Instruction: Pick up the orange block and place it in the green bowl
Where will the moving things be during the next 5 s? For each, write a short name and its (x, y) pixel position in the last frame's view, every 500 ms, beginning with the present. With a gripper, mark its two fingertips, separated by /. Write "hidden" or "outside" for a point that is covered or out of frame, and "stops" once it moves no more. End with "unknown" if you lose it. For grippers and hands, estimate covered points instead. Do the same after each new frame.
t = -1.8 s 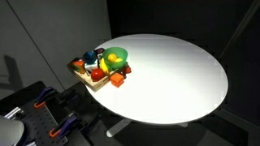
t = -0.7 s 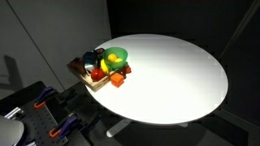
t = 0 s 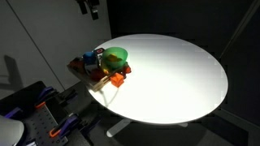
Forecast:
gripper: (95, 20)/(85, 15) (98, 39)/(88, 31) (103, 49)/(92, 41) (104, 50)/(92, 43) (105, 55)/(94, 47) (113, 70)/(103, 60) (120, 81)/(109, 72) (119, 85)/(108, 76) (118, 82)/(107, 74) (121, 81)/(110, 74) (123, 80)/(112, 72)

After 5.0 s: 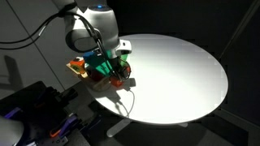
orange block: (117, 80) (117, 80) (117, 80) (117, 80) (117, 80) (117, 80) (117, 80) (117, 80) (118, 81) (121, 83) (125, 83)
gripper: (123, 80)/(112, 72) (123, 80)/(112, 73) (124, 81)/(113, 74) (124, 82)/(114, 75) (124, 82)/(114, 74) (125, 82)/(114, 74) (124, 81)/(113, 73) (124, 82)/(113, 74) (124, 84)/(113, 77) (123, 86)/(117, 81) (129, 86)/(123, 81)

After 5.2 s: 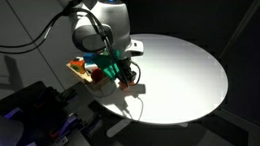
orange block: (126, 83) (121, 72) (116, 62) (113, 55) (112, 56) stops
gripper: (128, 83)/(123, 78) (123, 73)/(117, 68) (118, 60)/(112, 55) (113, 55)/(107, 51) (112, 55)/(107, 51) (116, 59)/(107, 52) (117, 59)/(107, 52) (116, 54)/(107, 46) (116, 59)/(106, 51) (106, 60)/(95, 52) (92, 55)/(82, 47)

